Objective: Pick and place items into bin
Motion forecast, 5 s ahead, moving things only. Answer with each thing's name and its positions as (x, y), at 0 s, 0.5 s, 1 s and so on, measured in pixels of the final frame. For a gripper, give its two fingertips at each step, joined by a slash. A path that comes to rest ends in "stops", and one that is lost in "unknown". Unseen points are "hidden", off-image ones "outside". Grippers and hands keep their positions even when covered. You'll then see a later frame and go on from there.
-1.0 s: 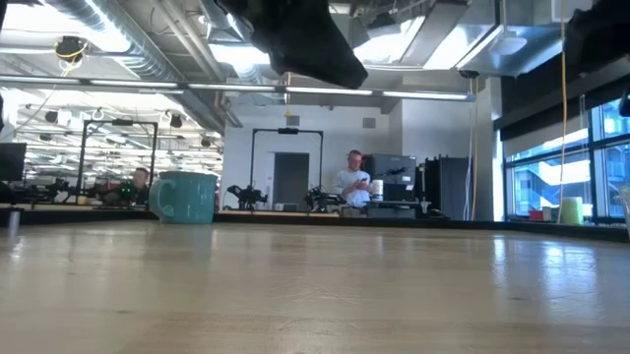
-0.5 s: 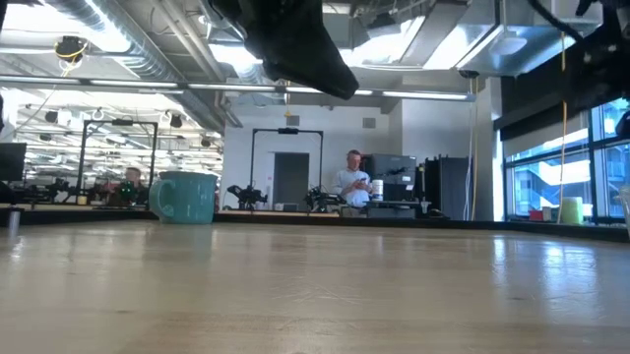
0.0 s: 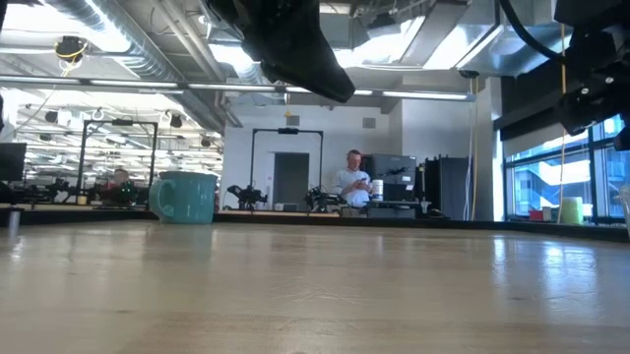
robot's left gripper: (347, 99)/(350, 96) (341, 103)/(344, 100) (300, 33)/(301, 28) (235, 62)/(236, 57) (196, 83)/(197, 79) (187, 103)/(188, 100) (184, 103)/(184, 99) (178, 108)/(179, 104) stops
robot's right gripper: outside outside (588, 96)/(573, 107) (505, 34)/(494, 48) (514, 43)/(507, 54) (522, 39)/(514, 51) (518, 42)/(512, 53) (516, 39)/(510, 50) (491, 72)/(486, 80) (487, 80)/(483, 88) (487, 93)/(483, 99)

